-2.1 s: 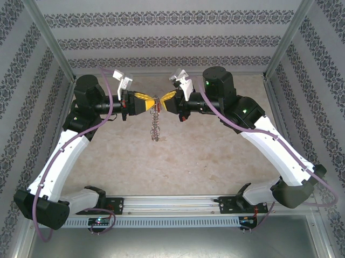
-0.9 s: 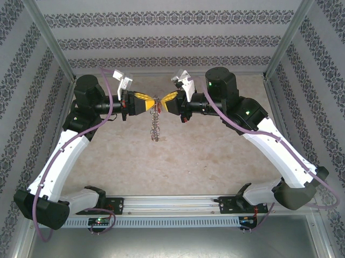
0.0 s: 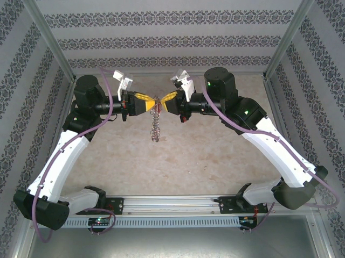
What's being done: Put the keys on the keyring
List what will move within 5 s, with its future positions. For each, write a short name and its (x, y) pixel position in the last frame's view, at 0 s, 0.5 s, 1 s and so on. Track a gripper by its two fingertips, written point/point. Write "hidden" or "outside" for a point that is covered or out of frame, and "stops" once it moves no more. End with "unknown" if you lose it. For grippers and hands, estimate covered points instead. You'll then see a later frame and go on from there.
robot's left gripper: (154, 102)/(154, 103) (154, 102)/(154, 102) (154, 102)/(154, 102) (154, 102)/(154, 102) (154, 102)/(154, 102) (155, 100)/(155, 100) (155, 99)/(155, 99) (155, 99)/(155, 99) (154, 97)/(154, 97) stops
robot's right gripper: (162, 102)/(162, 102) (161, 102)/(161, 102) (160, 102)/(160, 102) (159, 102)/(159, 102) (158, 102)/(158, 102) (160, 106)/(162, 103) (167, 96)/(172, 90) (155, 99)/(158, 94) (156, 99)/(158, 97) (156, 99)/(156, 99) (160, 100)/(160, 100)

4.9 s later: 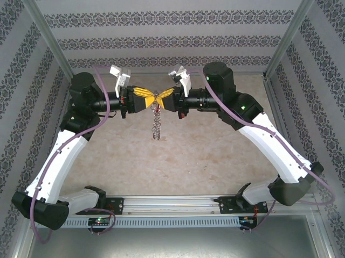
metal keyring holder with rings: (156, 116) (162, 120) (165, 119) (167, 122) (165, 122) (164, 117) (169, 113) stops
key with red tag: (158, 104) (161, 107) (165, 110) (166, 111) (166, 110) (167, 107) (168, 102) stops
second key with red tag: (157, 104) (160, 106) (163, 108) (165, 110) (166, 109) (166, 106) (168, 102) stops
robot's left gripper: (154, 96)/(154, 98) (150, 97)/(152, 103) (160, 105)/(161, 111) (164, 108)/(164, 109) (166, 106)/(166, 106) (166, 101)/(166, 101) (167, 96)/(167, 96) (165, 93)/(165, 93) (165, 93)/(165, 93) (164, 92)/(164, 92) (163, 94)/(163, 96)
robot's right gripper: (158, 99)/(158, 99) (165, 105)/(165, 105) (167, 106)/(167, 106) (167, 108)/(167, 108) (168, 108)/(170, 103) (167, 106)/(170, 102) (170, 100)/(173, 95) (170, 98)/(174, 91) (168, 95)/(173, 87) (167, 93)/(167, 93) (167, 95)/(167, 95)

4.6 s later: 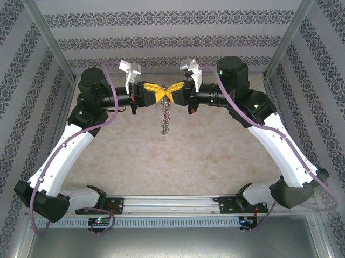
metal keyring holder with rings: (165, 110) (167, 113) (164, 118) (163, 118) (165, 117) stops
key with red tag: (168, 99) (168, 102) (165, 106) (165, 107) (166, 106) (168, 104) stops
second key with red tag: (167, 99) (167, 102) (164, 106) (164, 106) (165, 106) (165, 104) stops
robot's left gripper: (164, 92)/(164, 92) (161, 94)/(162, 97) (159, 98)/(161, 102) (162, 103)/(162, 103) (163, 102)/(163, 102) (164, 98)/(164, 99) stops
robot's right gripper: (167, 93)/(167, 93) (167, 96)/(167, 96) (165, 101)/(165, 101) (165, 101)/(165, 101) (166, 104)/(169, 97) (169, 103)/(171, 101) (169, 103)/(169, 103) (167, 106)/(169, 102) (168, 101)/(171, 95) (166, 96)/(168, 91) (165, 97)/(165, 97)

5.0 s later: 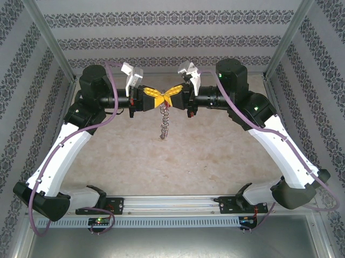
metal keyring holder with rings: (164, 115) (164, 118) (163, 119) (162, 121) (162, 120) (162, 123) (162, 122) (167, 120) (167, 119) stops
key with red tag: (166, 103) (168, 106) (166, 106) (164, 109) (164, 110) (164, 112) (164, 111) (167, 107) stops
second key with red tag: (165, 103) (167, 107) (166, 108) (164, 110) (164, 110) (163, 112) (163, 111) (166, 107) (166, 106) stops
robot's left gripper: (163, 98)/(163, 98) (159, 95)/(160, 98) (159, 98)/(160, 103) (161, 100)/(162, 104) (161, 101)/(162, 105) (161, 106)/(161, 109) (161, 108)/(161, 108) (163, 105)/(163, 105) stops
robot's right gripper: (165, 97)/(165, 97) (167, 99)/(167, 99) (166, 100)/(167, 100) (164, 104)/(164, 104) (164, 104)/(164, 104) (163, 107)/(163, 107) (162, 109)/(163, 104) (170, 108)/(172, 104) (170, 104)/(170, 104) (168, 105)/(168, 105) (166, 106)/(167, 105)

